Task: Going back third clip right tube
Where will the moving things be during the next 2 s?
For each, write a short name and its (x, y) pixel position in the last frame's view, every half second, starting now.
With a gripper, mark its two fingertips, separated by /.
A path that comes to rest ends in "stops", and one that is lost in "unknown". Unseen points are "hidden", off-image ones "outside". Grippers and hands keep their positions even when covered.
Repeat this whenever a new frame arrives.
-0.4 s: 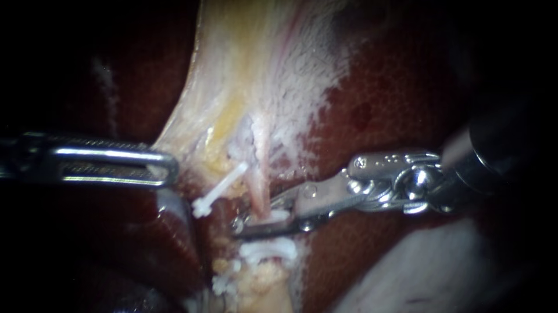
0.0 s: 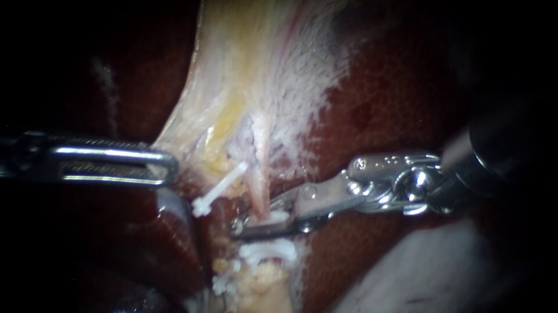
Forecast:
white surgical clip: (263, 220) (266, 215) (263, 213) (262, 212) (264, 208)
right gripper: (235, 223)/(233, 237) (242, 209)/(244, 256) (266, 192)/(264, 248) (320, 167)/(325, 229) (336, 159)/(344, 223)

